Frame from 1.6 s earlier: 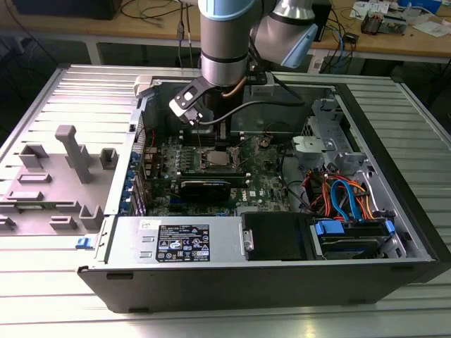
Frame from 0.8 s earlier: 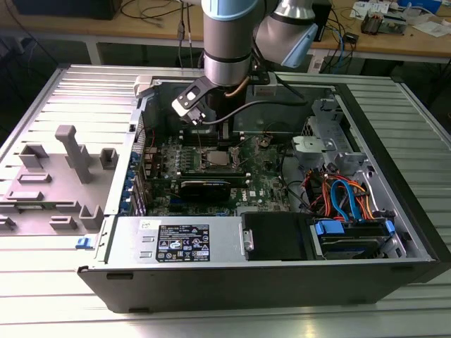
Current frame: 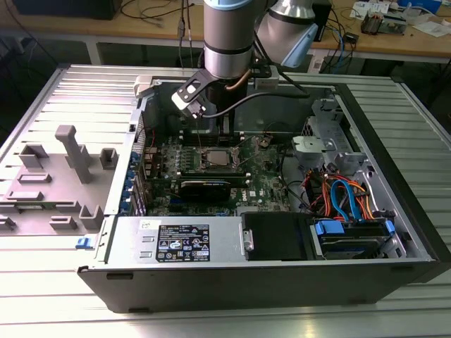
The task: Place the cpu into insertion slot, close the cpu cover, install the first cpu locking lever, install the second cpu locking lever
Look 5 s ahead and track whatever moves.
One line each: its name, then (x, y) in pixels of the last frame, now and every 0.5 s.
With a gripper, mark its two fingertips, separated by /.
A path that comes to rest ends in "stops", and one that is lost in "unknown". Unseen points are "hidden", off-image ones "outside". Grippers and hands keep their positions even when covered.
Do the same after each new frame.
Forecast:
gripper: (224, 145)/(224, 145) (224, 145)/(224, 144) (224, 145)/(224, 144) (225, 145)/(225, 144) (227, 145)/(227, 144) (228, 143)/(228, 143) (229, 142)/(229, 142) (233, 142)/(233, 142) stops

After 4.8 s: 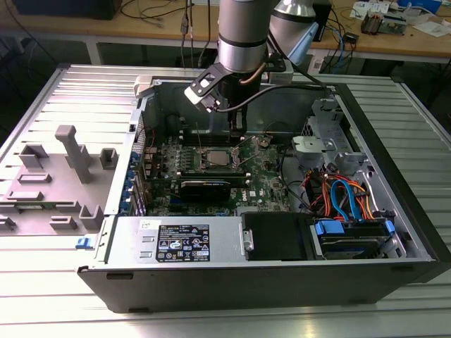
gripper: (234, 142)/(234, 141) (235, 141)/(235, 141) (238, 142)/(238, 141) (239, 141)/(239, 141) (243, 141)/(243, 141) (251, 141)/(251, 141) (256, 141)/(256, 141) (263, 141)/(263, 141) (269, 142)/(269, 141) (268, 144)/(268, 144) (267, 145)/(267, 145)

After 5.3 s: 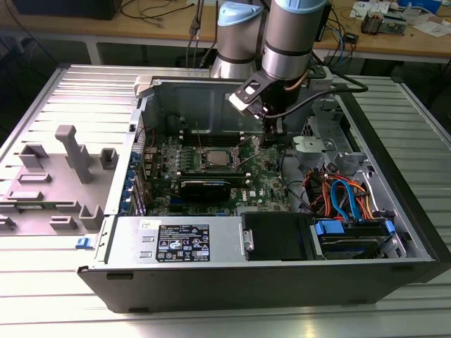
gripper: (266, 145)/(266, 145) (263, 145)/(263, 145) (262, 145)/(262, 144) (262, 145)/(262, 144) (261, 145)/(261, 144) (260, 145)/(260, 144) (260, 145)/(260, 144) (260, 145)/(260, 144) (256, 145)/(256, 144) (253, 145)/(253, 144) (252, 145)/(252, 144)

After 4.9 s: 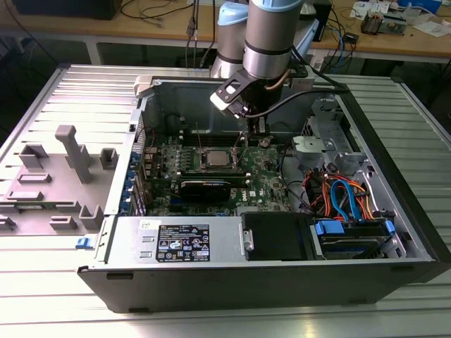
metal CPU cover frame: (240, 149) (239, 148) (238, 148) (237, 148) (236, 148) (236, 148) (235, 148) (235, 148) (227, 152) (219, 157) (219, 157)
gripper: (252, 145)/(252, 144) (252, 145)/(252, 144) (251, 145)/(251, 144) (249, 145)/(248, 144) (246, 144)/(246, 144) (245, 144)/(245, 144) (244, 144)/(244, 144) stops

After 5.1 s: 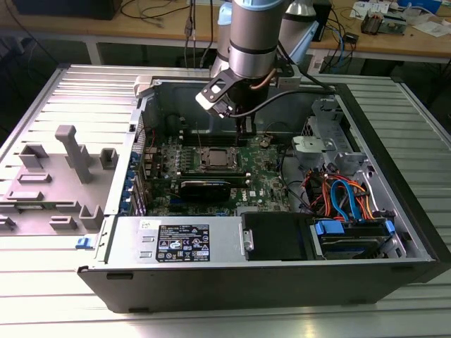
metal CPU locking lever: (237, 138) (235, 138) (233, 138) (231, 138) (227, 139) (225, 140) (224, 141) (223, 142) (222, 142) (220, 143) (219, 145)
gripper: (241, 144)/(241, 144) (239, 144)/(239, 144) (236, 145)/(236, 145) (231, 146)/(231, 146) (227, 148)/(227, 148) (223, 149)/(223, 149) (221, 151)/(221, 150) (219, 151)/(219, 151) (219, 152)/(219, 152) (216, 153)/(216, 153) (212, 153)/(212, 153)

